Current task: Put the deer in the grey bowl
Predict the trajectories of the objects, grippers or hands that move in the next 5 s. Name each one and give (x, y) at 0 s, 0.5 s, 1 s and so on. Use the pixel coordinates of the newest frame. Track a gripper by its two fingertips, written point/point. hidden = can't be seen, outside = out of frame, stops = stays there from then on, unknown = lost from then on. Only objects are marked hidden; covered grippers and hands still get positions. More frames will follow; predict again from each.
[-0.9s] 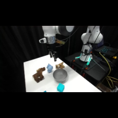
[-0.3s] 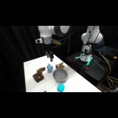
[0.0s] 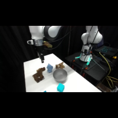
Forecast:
brown plush deer: (39, 75) (39, 75) (39, 75) (38, 74) (37, 74) (38, 72) (41, 66) (48, 63) (58, 69) (58, 72) (58, 75)
gripper: (41, 59)/(43, 63) (36, 64)/(37, 69) (36, 69)/(37, 73) (40, 72)/(41, 77) (40, 74)/(40, 75) (38, 70)/(38, 71) (38, 59)/(38, 60) (51, 61)/(52, 62) (59, 66)/(60, 67) (59, 72)/(59, 73) (57, 73)/(58, 74)

